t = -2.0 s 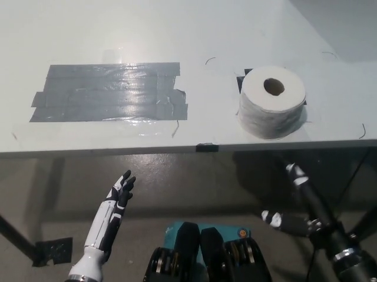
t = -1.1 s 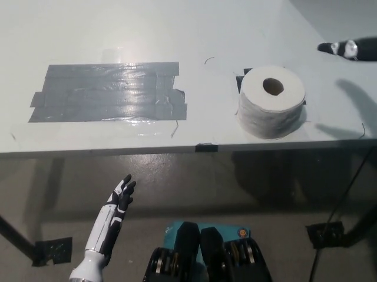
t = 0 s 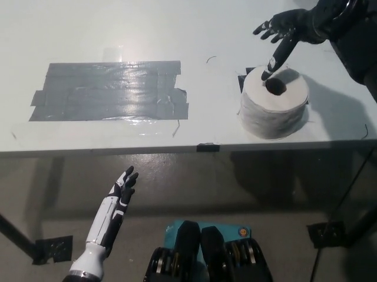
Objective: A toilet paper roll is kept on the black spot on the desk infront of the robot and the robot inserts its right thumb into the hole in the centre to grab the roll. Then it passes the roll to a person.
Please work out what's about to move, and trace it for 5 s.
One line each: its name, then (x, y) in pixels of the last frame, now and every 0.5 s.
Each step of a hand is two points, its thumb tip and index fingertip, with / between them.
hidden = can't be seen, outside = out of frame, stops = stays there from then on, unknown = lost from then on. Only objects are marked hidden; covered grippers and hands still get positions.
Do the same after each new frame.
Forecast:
white toilet paper roll: (273, 102) (273, 102) (273, 102) (273, 102) (273, 102) (273, 102) (273, 102) (275, 100) (279, 94) (293, 83) (295, 70)
left robot hand: (133, 189)/(132, 166) (133, 187)/(133, 165) (135, 186)/(134, 163) (135, 185)/(134, 162) (135, 184)/(134, 162) (135, 183)/(135, 160) (135, 182)/(135, 159) (135, 179)/(135, 157) (136, 175)/(136, 153) (137, 168)/(138, 146) (142, 148)/(143, 126)
right robot hand: (263, 79)/(253, 33) (273, 86)/(258, 46) (278, 81)/(260, 45) (277, 84)/(260, 46) (273, 90)/(260, 49) (270, 93)/(251, 52) (272, 96)/(256, 62) (276, 95)/(265, 66) (284, 91)/(280, 67) (295, 92)/(295, 67) (294, 84)/(296, 60)

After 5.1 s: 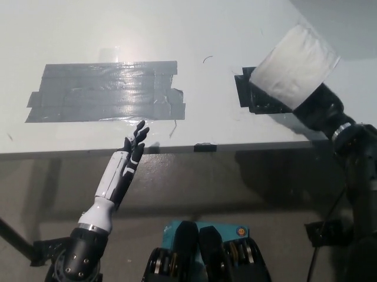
white toilet paper roll: (295, 67) (300, 32) (287, 15) (230, 44) (225, 50) (202, 62) (192, 58) hidden hidden hidden hidden
left robot hand: (143, 143)/(144, 121) (143, 143)/(144, 120) (144, 147)/(144, 125) (144, 152)/(145, 130) (145, 151)/(146, 129) (148, 147)/(149, 123) (152, 146)/(149, 121) (153, 147)/(150, 123) (149, 154)/(147, 131) (146, 177)/(143, 155) (146, 199)/(141, 175)
right robot hand: (293, 82)/(296, 58) (296, 50)/(299, 28) (282, 32)/(287, 9) (239, 53)/(251, 29) (232, 54)/(241, 28) (212, 66)/(217, 24) (235, 54)/(238, 22) (239, 15)/(250, 0) (252, 133)/(255, 70) (259, 205)/(271, 151) (258, 227)/(274, 182)
human hand: outside (211, 25)/(221, 76) (176, 78)/(196, 125) (177, 73)/(201, 123) (180, 54)/(206, 115) (176, 51)/(193, 97) (167, 49)/(186, 90) outside outside outside outside

